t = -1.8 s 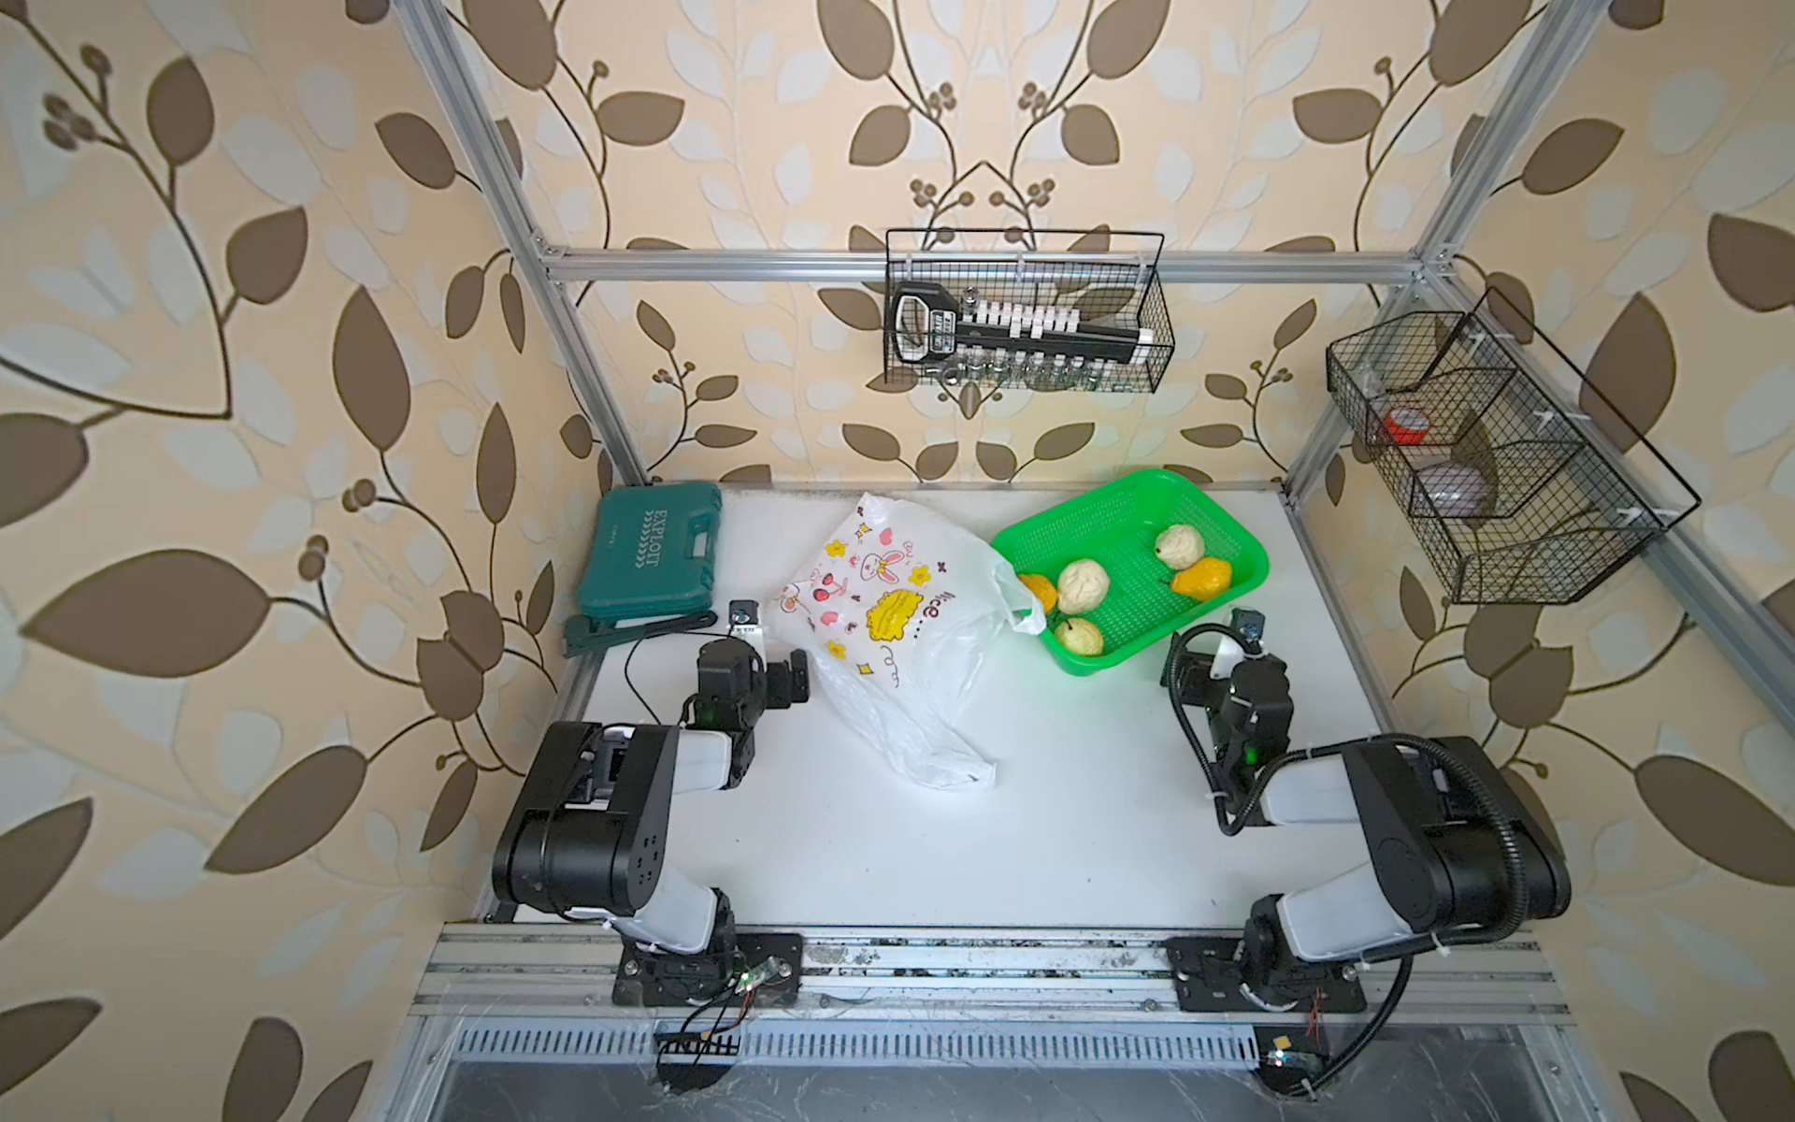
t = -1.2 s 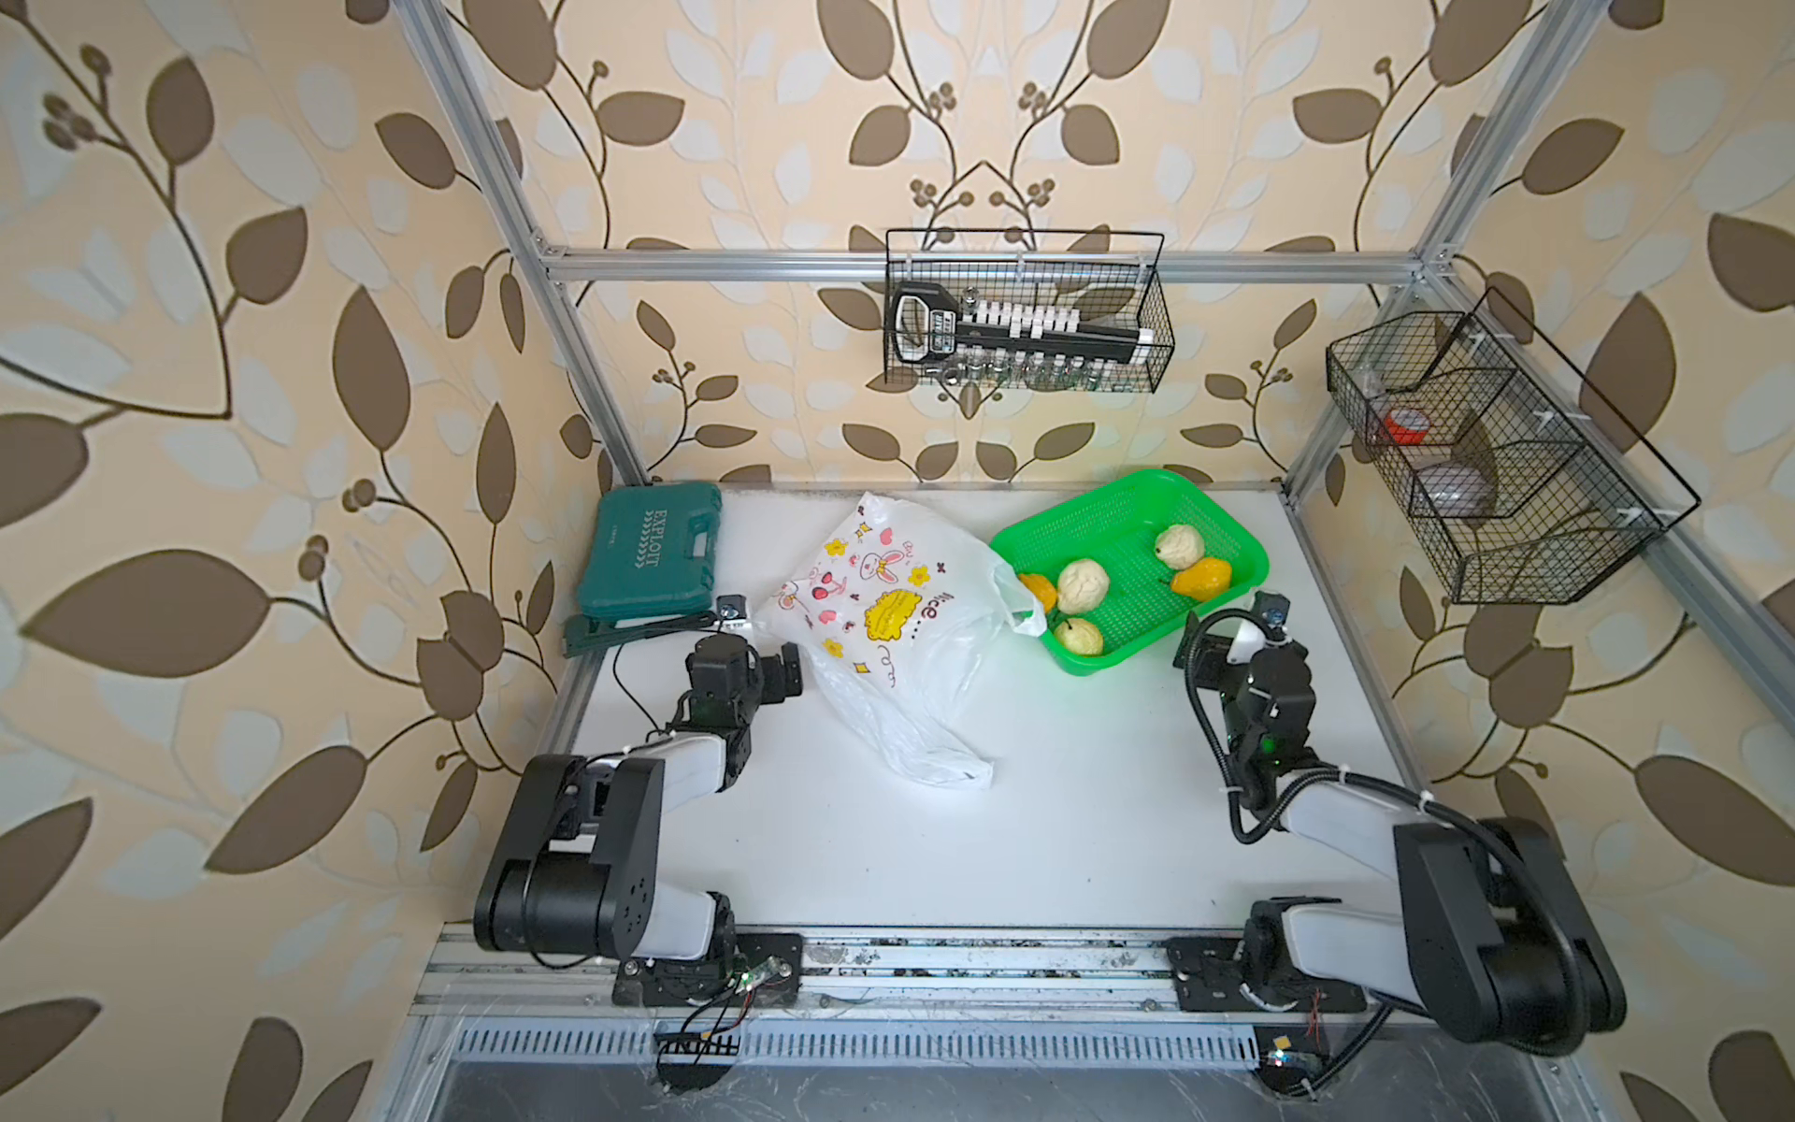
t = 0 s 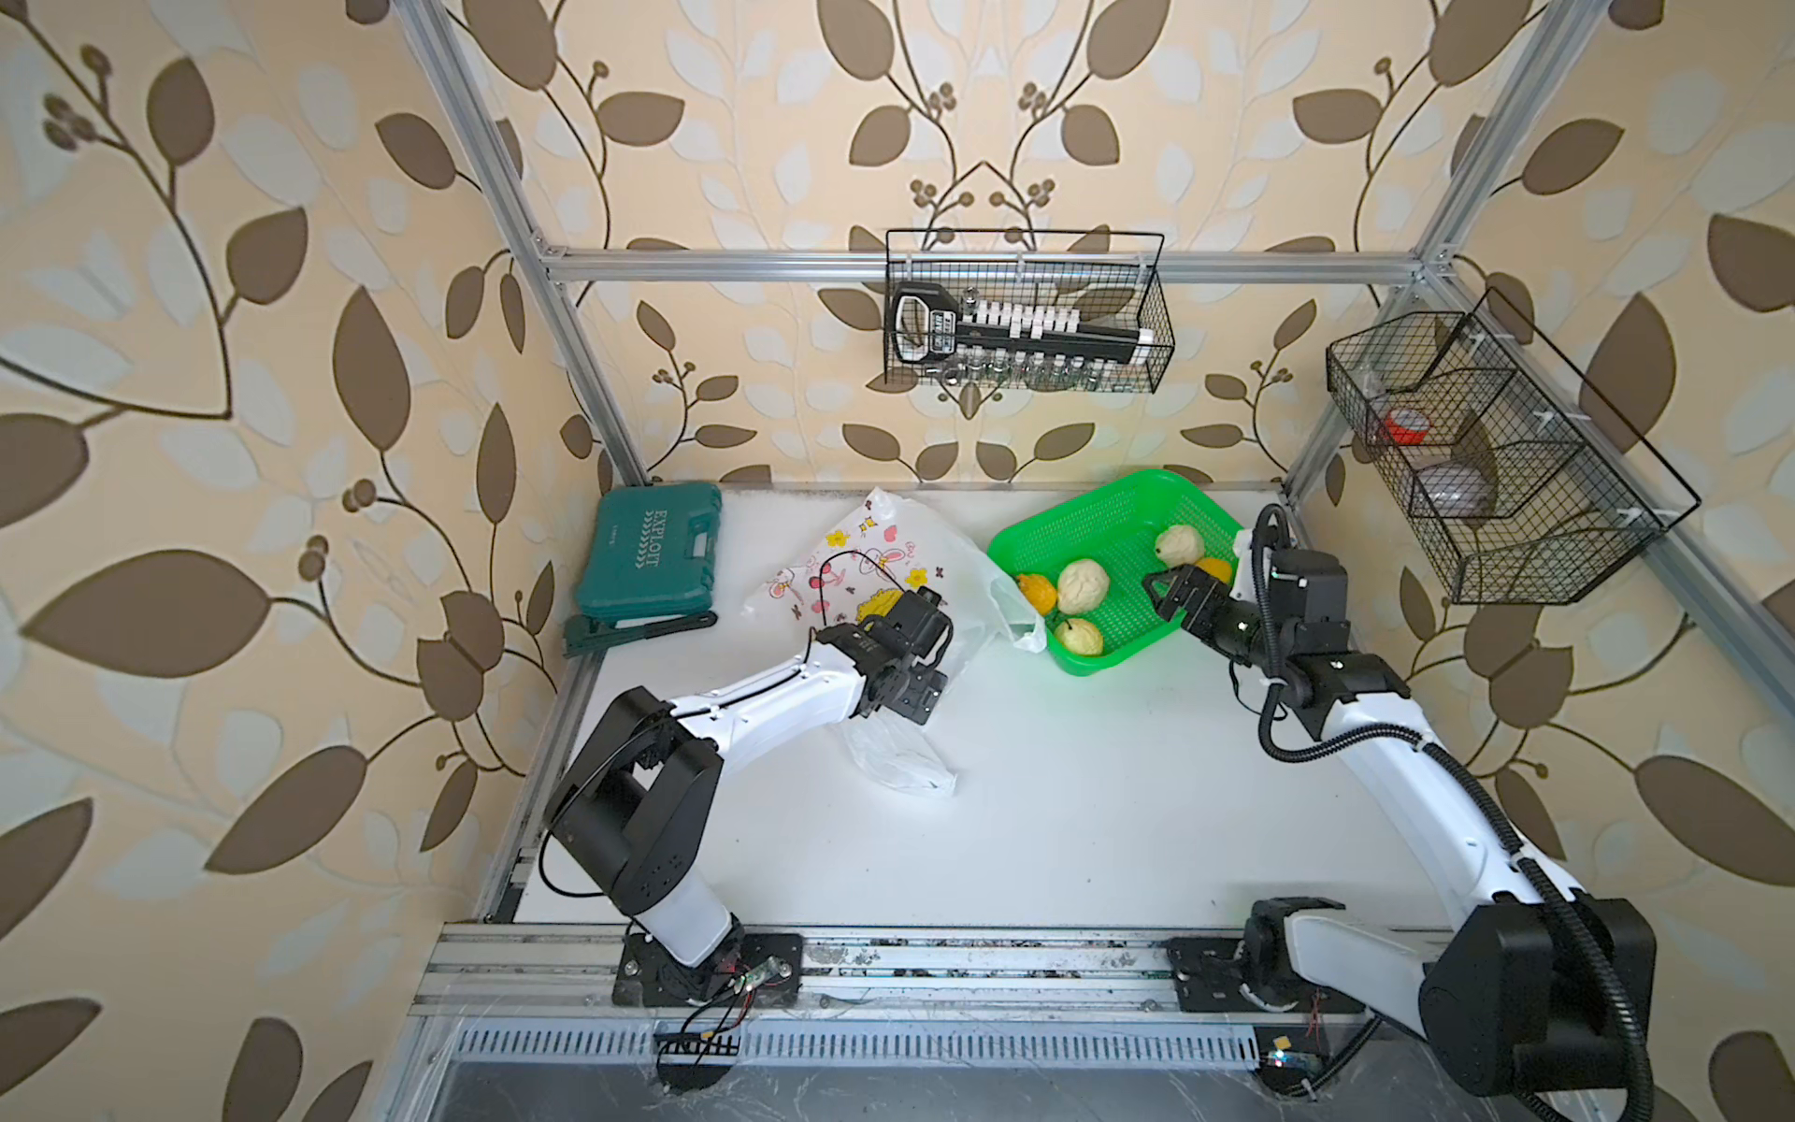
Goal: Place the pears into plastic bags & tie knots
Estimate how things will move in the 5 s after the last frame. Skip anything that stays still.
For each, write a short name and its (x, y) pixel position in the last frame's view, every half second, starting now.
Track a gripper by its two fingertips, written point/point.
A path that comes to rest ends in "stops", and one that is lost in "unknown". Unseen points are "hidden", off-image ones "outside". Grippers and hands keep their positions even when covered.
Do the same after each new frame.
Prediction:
cream white pear: (1083, 586) (1083, 586) (1083, 588) (1083, 591) (1075, 606) (1023, 690) (1005, 683) (995, 654) (968, 657) (938, 669) hidden
robot's left gripper: (860, 658)/(921, 693) (877, 645)/(908, 662) (909, 613)/(911, 614) (911, 610)/(914, 611) (916, 619)/(919, 619) (923, 619)/(926, 620) (942, 632)/(945, 633) (931, 645)/(933, 645) (941, 654)/(944, 654) (921, 642)/(923, 641) (923, 626)/(926, 626)
robot's right gripper: (1146, 579)/(1196, 611) (1137, 571)/(1185, 605) (1088, 549)/(1139, 580) (1067, 572)/(1115, 594) (1086, 562)/(1118, 578) (1014, 678)/(1043, 680) (950, 663)/(981, 666) (985, 631)/(1014, 635) (921, 653)/(956, 655) (932, 645)/(981, 643) (1032, 571)/(1074, 587)

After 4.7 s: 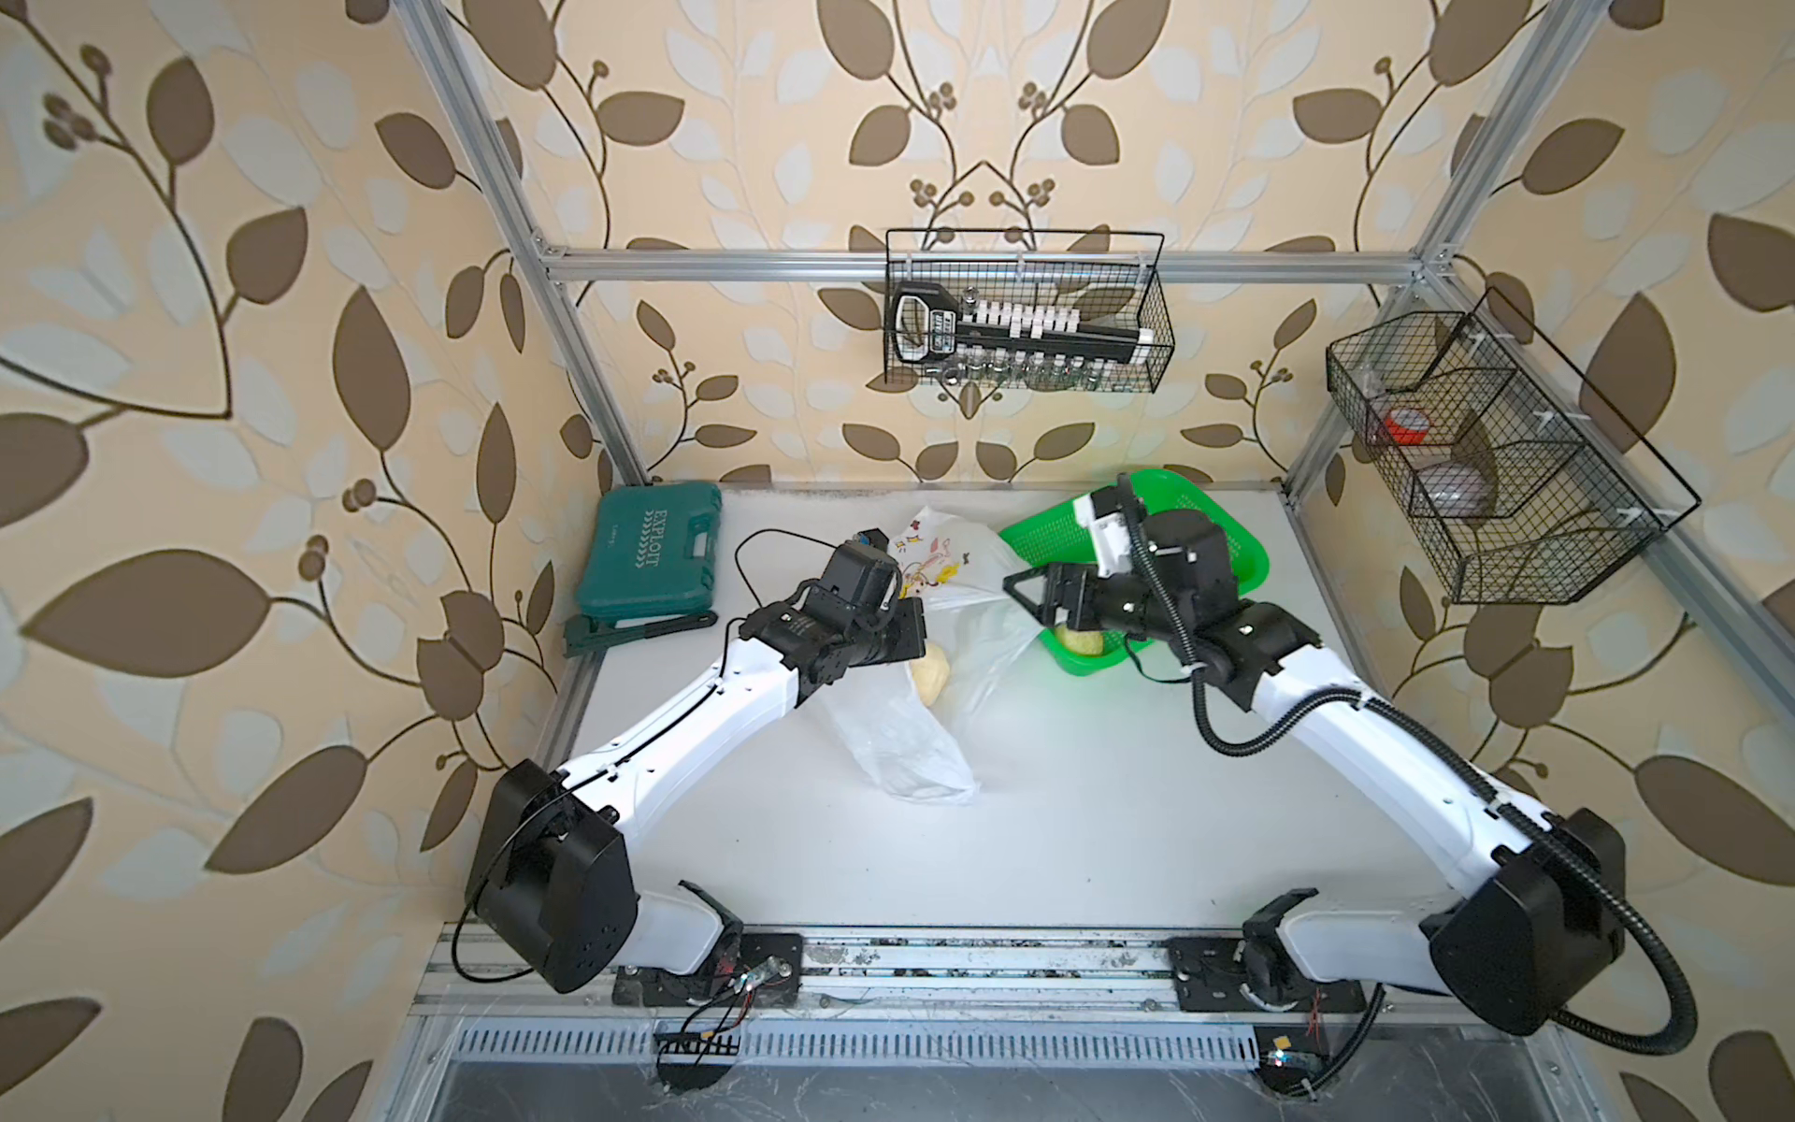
cream white pear: (926, 673) hidden hidden hidden (861, 670) stops
robot's left gripper: (915, 632)/(918, 631) (914, 627)/(917, 627) (906, 624)/(909, 624) (902, 627)/(904, 626) (845, 638)/(848, 638) (810, 639)/(813, 638) stops
robot's right gripper: (1004, 586)/(1050, 588) (1003, 591)/(1034, 600) (1027, 640)/(1020, 619) (971, 722)/(995, 723) (1016, 667)/(1046, 668) (1056, 624)/(1090, 636) (1043, 583)/(1094, 593) (1033, 590)/(1083, 595) (1040, 572)/(1088, 586) (1022, 558)/(1068, 578) (1032, 572)/(1052, 582)

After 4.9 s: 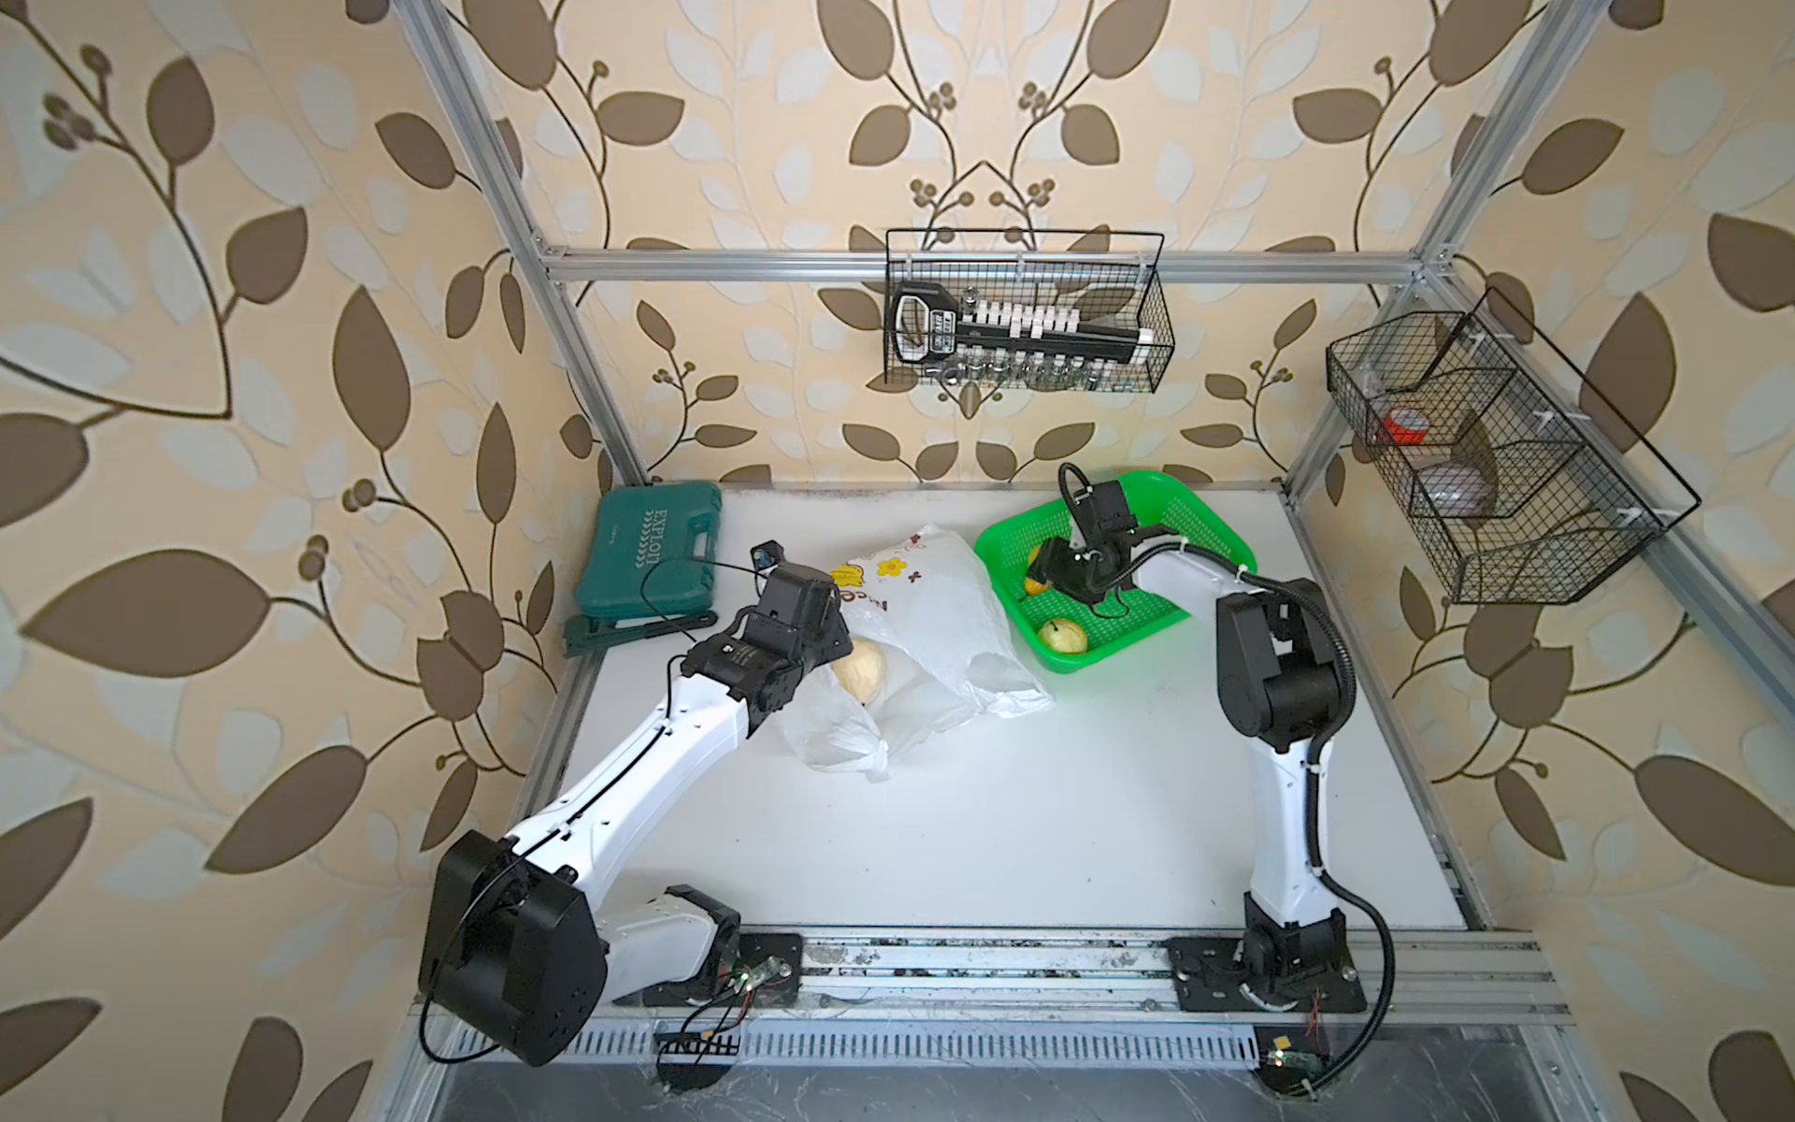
orange-yellow pear: (1041, 572) (1042, 569) (1043, 567) (1039, 569) (1043, 582) (1029, 631) (939, 733) (895, 657) stops
robot's left gripper: (818, 627)/(821, 627) (823, 629)/(825, 628) (828, 631)/(830, 630) (828, 631)/(831, 630) (828, 631)/(831, 630) (841, 632)/(843, 631) (863, 638)/(865, 638) stops
robot's right gripper: (1029, 571)/(1061, 586) (1058, 549)/(1076, 557) (1045, 540)/(1087, 560) (1022, 549)/(1060, 568) (1047, 551)/(1072, 564) (1011, 637)/(1033, 635) (923, 730)/(951, 724) (859, 641)/(911, 638) (952, 633)/(995, 618) (1053, 639)/(1084, 638) (1049, 616)/(1059, 615)

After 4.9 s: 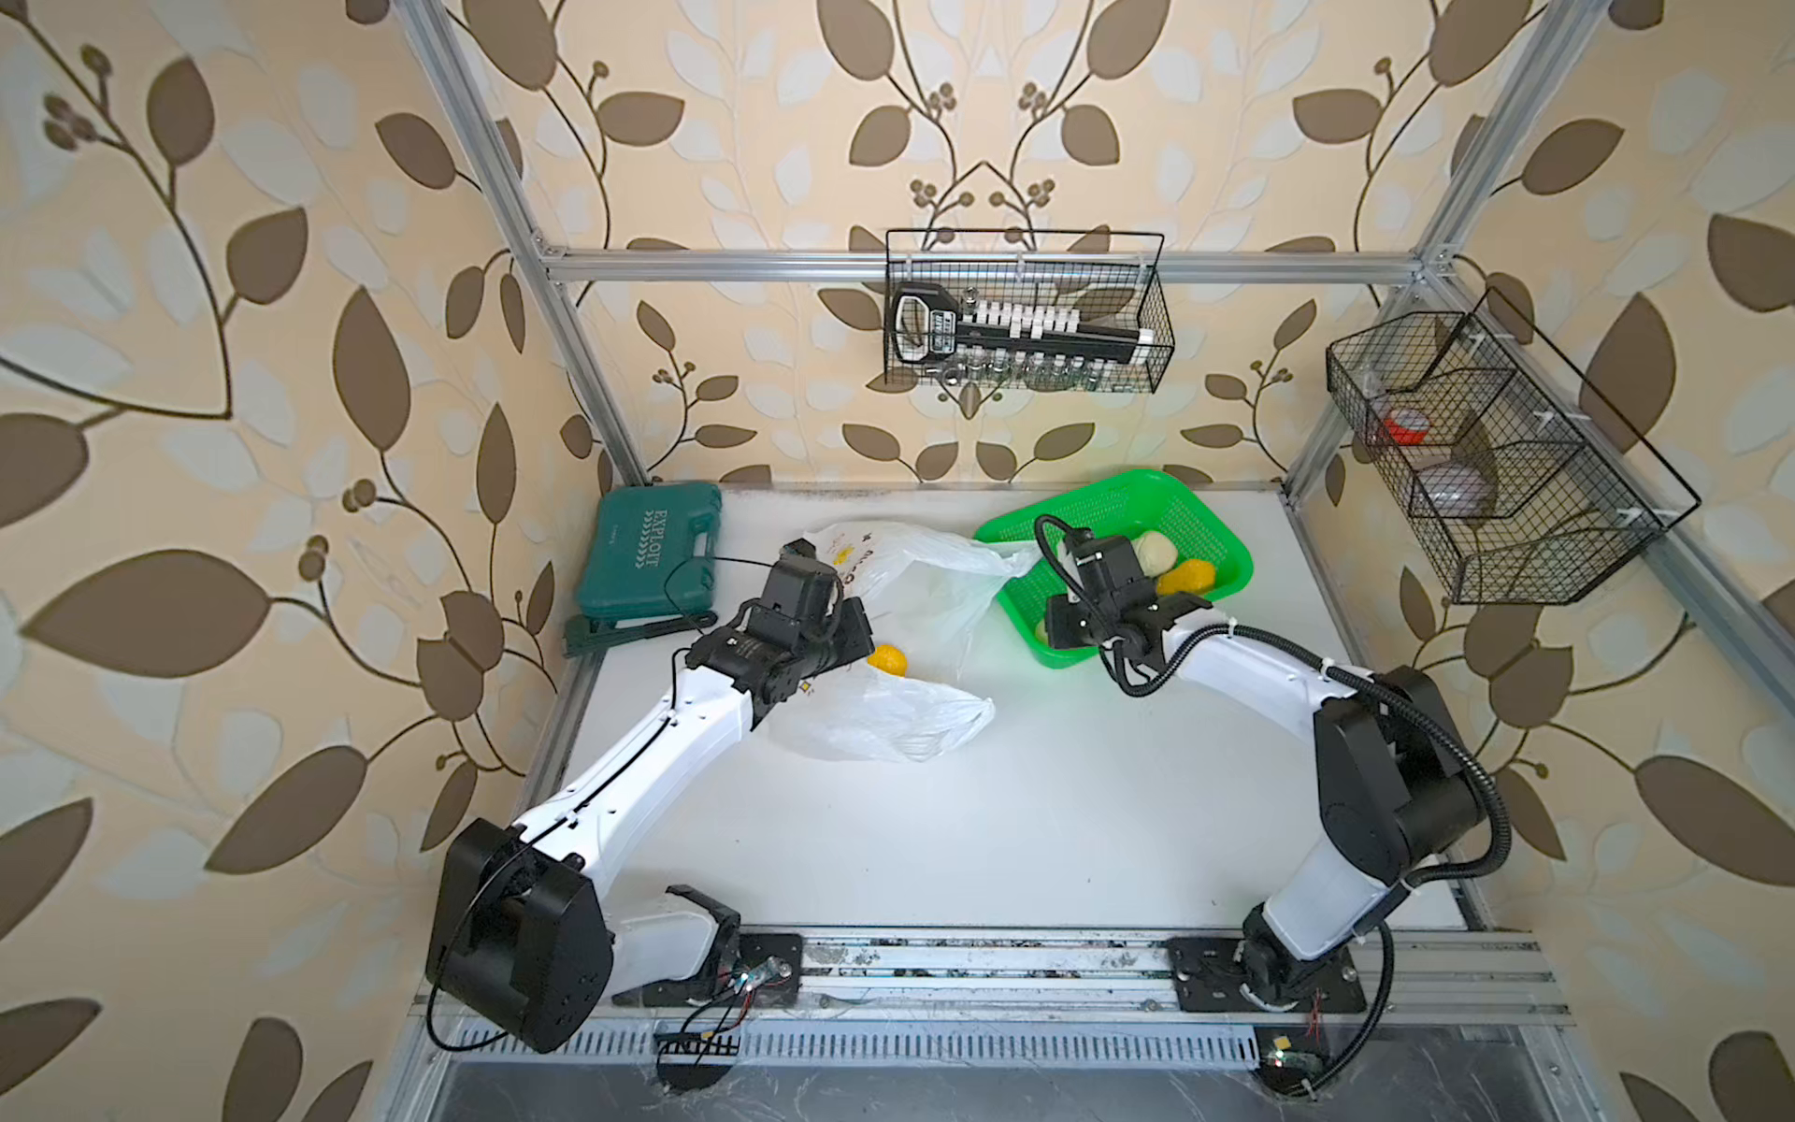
pale yellow pear: (1057, 628) (1042, 631) (974, 642) hidden hidden hidden hidden hidden hidden hidden hidden
cream white pear: (1150, 555) (1150, 555) (1150, 555) (1150, 555) (1150, 555) (1150, 556) (1146, 563) (1139, 564) (1083, 583) (963, 645) (906, 606)
robot's right gripper: (1047, 617)/(1064, 616) (1062, 595)/(1065, 595) (1001, 595)/(1003, 594) (922, 598)/(924, 599) (900, 614)/(939, 615) (1117, 512)/(1174, 538) (1137, 520)/(1192, 541) (1128, 554)/(1161, 565) (1047, 553)/(1079, 561) (939, 643)/(970, 647) (864, 600)/(909, 608)

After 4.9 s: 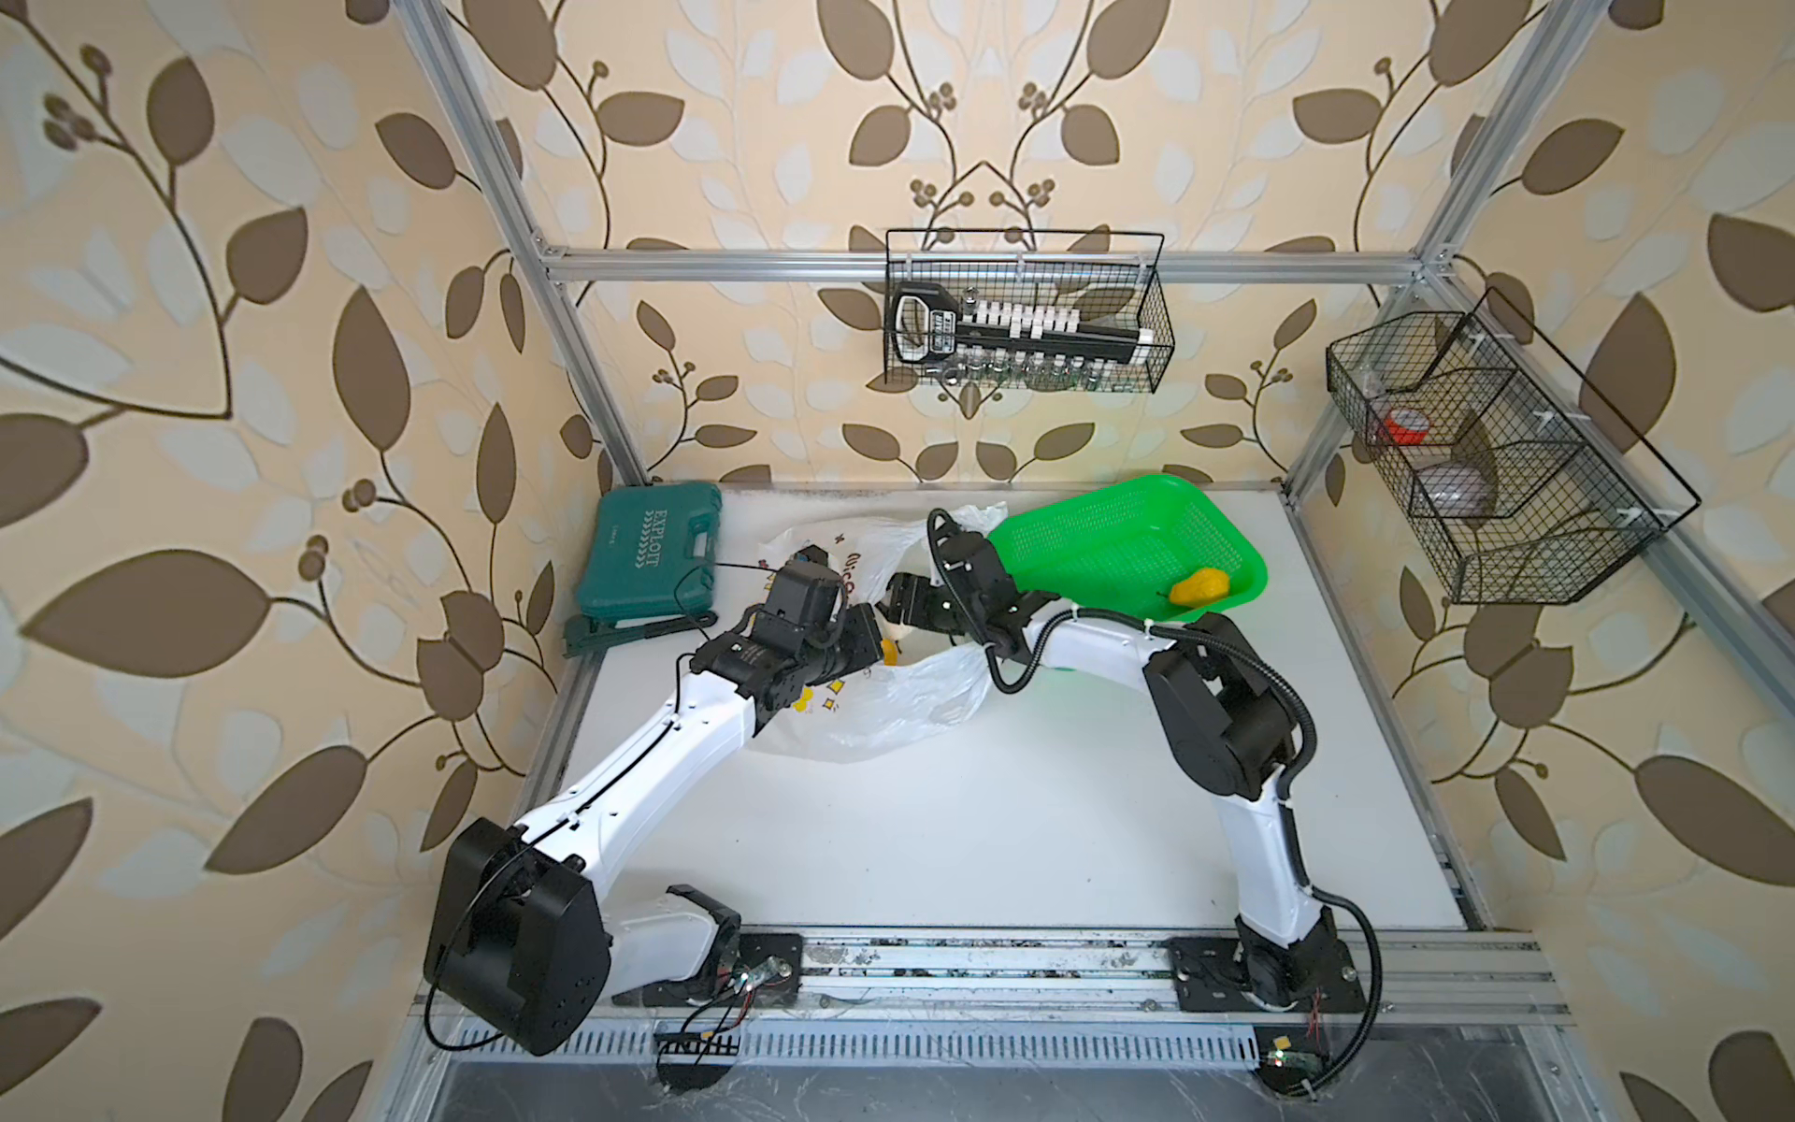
orange-yellow pear: (1198, 589) (1198, 589) (1198, 589) (1198, 589) (1194, 585) (1188, 579) (1182, 573) (1174, 572) (1080, 581) (966, 600) hidden
robot's right gripper: (873, 595)/(912, 604) (885, 617)/(934, 620) (1096, 541)/(1153, 566) (1171, 562)/(1232, 588) (1153, 566)/(1209, 589) (1143, 541)/(1201, 565) (1150, 554)/(1206, 575) (1156, 553)/(1192, 567) (1069, 538)/(1105, 550) (948, 628)/(977, 635) (868, 607)/(914, 617)

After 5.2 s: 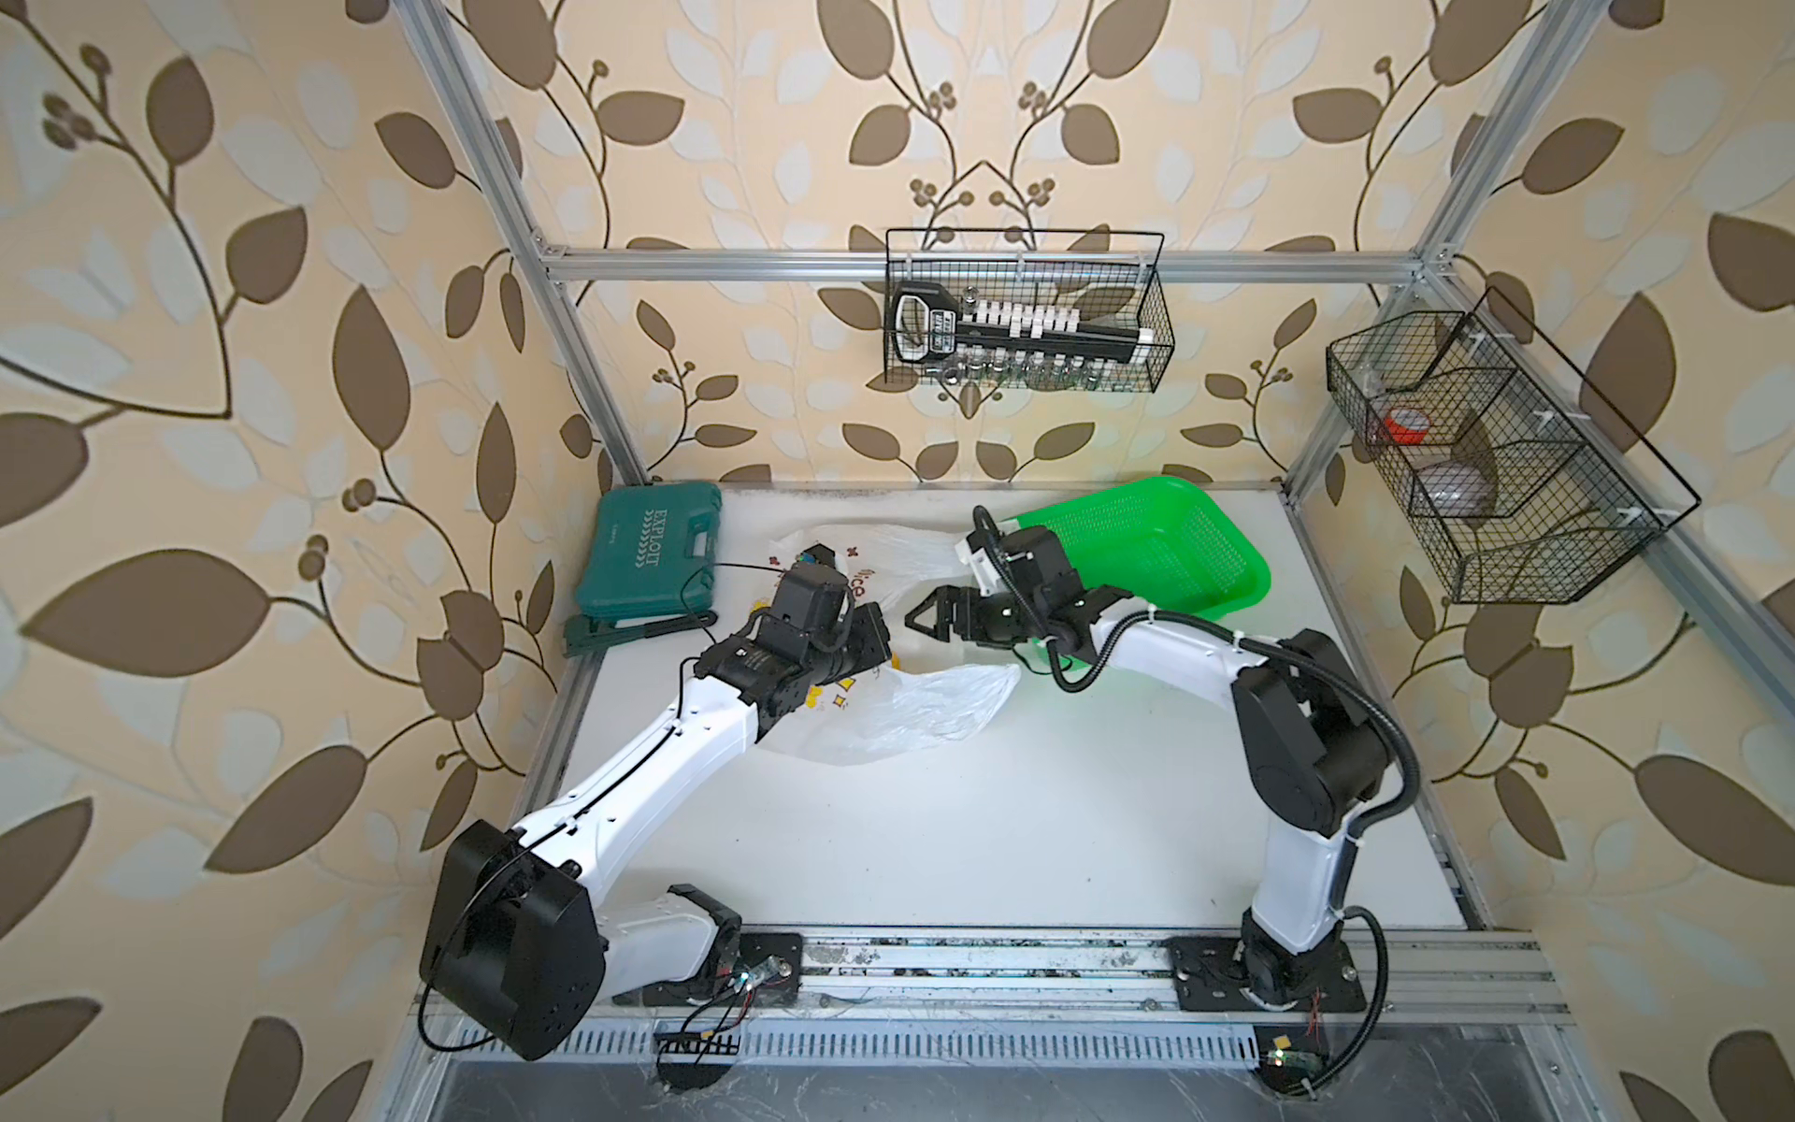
robot's left gripper: (885, 636)/(888, 635) (884, 636)/(886, 635) (883, 636)/(886, 635) (883, 636)/(885, 635) (864, 633)/(870, 631) (862, 632)/(865, 631) (874, 638)/(876, 637) (877, 636)/(880, 636) (796, 601)/(864, 590) (816, 552)/(882, 574) (880, 579)/(938, 617)
robot's right gripper: (907, 620)/(952, 628) (1001, 549)/(1045, 551) (982, 551)/(1028, 559) (985, 534)/(1002, 538) (1005, 536)/(1007, 536) (1005, 637)/(1047, 635) (988, 726)/(1025, 707) (983, 713)/(997, 704) (983, 643)/(984, 642) (920, 593)/(922, 591) (898, 553)/(901, 552)

